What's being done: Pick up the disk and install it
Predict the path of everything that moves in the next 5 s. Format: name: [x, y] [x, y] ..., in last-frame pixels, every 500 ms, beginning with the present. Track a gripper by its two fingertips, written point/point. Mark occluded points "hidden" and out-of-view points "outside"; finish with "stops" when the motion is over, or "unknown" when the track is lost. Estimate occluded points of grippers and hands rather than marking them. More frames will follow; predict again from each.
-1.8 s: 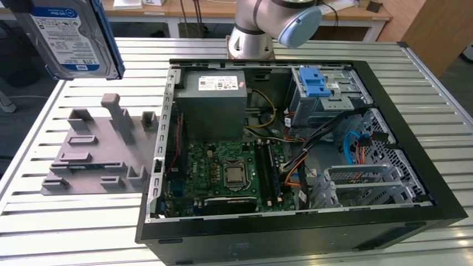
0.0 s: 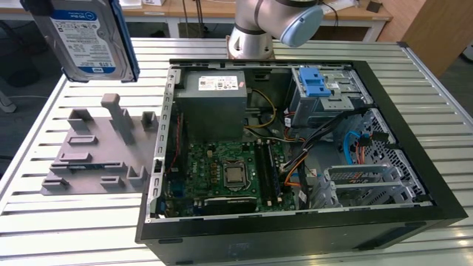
hard disk in blue caddy: [87, 38] [89, 40] [91, 42] [93, 44] [97, 45] [101, 47] [106, 48] [111, 49] [117, 49] [121, 49] [126, 49]
gripper: [55, 8]/[47, 18] [56, 10]/[47, 20] [56, 12]/[48, 22] [59, 14]/[51, 24] [64, 15]/[56, 26] [67, 18]/[59, 29] [72, 18]/[64, 29] [78, 19]/[70, 31] [83, 19]/[76, 31] [88, 20]/[81, 31] [93, 20]/[87, 31]

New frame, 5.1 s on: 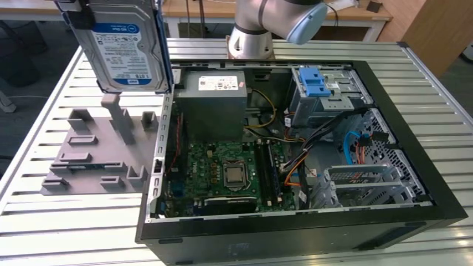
hard disk in blue caddy: [126, 49] [131, 49] [135, 49] [140, 49] [144, 49] [148, 49] [152, 49] [156, 49] [160, 49] [165, 49] [169, 49]
gripper: [94, 20]/[88, 31] [99, 20]/[92, 31] [103, 20]/[97, 31] [108, 20]/[102, 31] [113, 20]/[107, 31] [117, 20]/[112, 31] [122, 20]/[117, 31] [126, 20]/[122, 31] [131, 20]/[126, 31] [136, 20]/[131, 31] [140, 20]/[136, 31]

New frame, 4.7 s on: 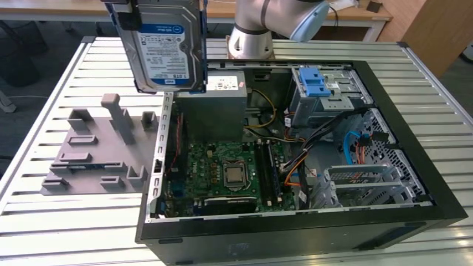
hard disk in blue caddy: [166, 49] [171, 49] [176, 49] [180, 49] [185, 49] [190, 49] [195, 49] [200, 49] [205, 49] [209, 49] [213, 50]
gripper: [137, 20]/[133, 31] [142, 20]/[138, 31] [147, 20]/[144, 31] [153, 20]/[149, 31] [158, 20]/[155, 31] [163, 20]/[161, 31] [168, 21]/[166, 32] [173, 21]/[171, 32] [178, 21]/[176, 32] [183, 21]/[181, 32] [188, 21]/[186, 32]

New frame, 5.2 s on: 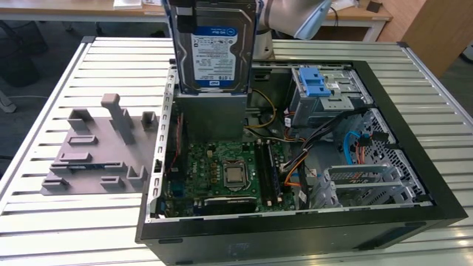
hard disk in blue caddy: [214, 50] [219, 51] [225, 52] [229, 52] [234, 53] [237, 54] [241, 55] [244, 57] [247, 58] [250, 61] [253, 65]
gripper: [189, 22]/[188, 33] [194, 24]/[193, 35] [200, 25]/[199, 36] [205, 25]/[204, 37] [208, 26]/[208, 38] [212, 28]/[211, 39] [215, 29]/[215, 40] [218, 30]/[219, 41] [221, 31]/[222, 43] [224, 35]/[225, 47] [227, 39]/[228, 51]

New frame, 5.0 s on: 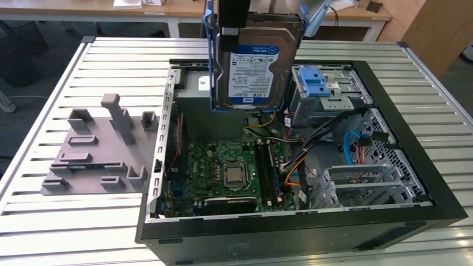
hard disk in blue caddy: [253, 65] [257, 68] [262, 71] [264, 74] [266, 78] [268, 82] [272, 86] [277, 89] [282, 93] [285, 97] [287, 101]
gripper: [227, 39]/[228, 51] [231, 41]/[232, 54] [235, 44]/[236, 57] [237, 47]/[239, 61] [238, 50]/[240, 64] [240, 55]/[241, 69] [243, 60]/[244, 75] [253, 65]/[255, 80] [255, 67]/[258, 82] [256, 70]/[259, 85] [258, 74]/[260, 90]

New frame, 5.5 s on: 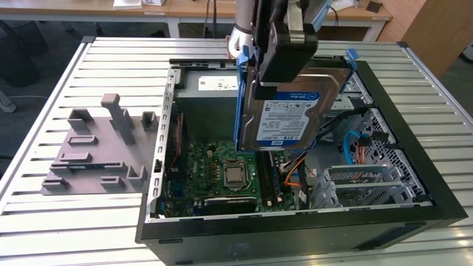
hard disk in blue caddy: [289, 107] [292, 113] [297, 117] [305, 121] [313, 124] [321, 127] [329, 130] [337, 131] [343, 132] [348, 133] [353, 134]
gripper: [259, 80]/[262, 97] [261, 87]/[264, 105] [265, 90]/[269, 108] [274, 93]/[278, 111] [286, 96]/[290, 114] [292, 101]/[297, 120] [298, 104]/[303, 122] [307, 105]/[313, 124] [314, 107]/[320, 125] [319, 108]/[325, 126] [323, 109]/[330, 127]

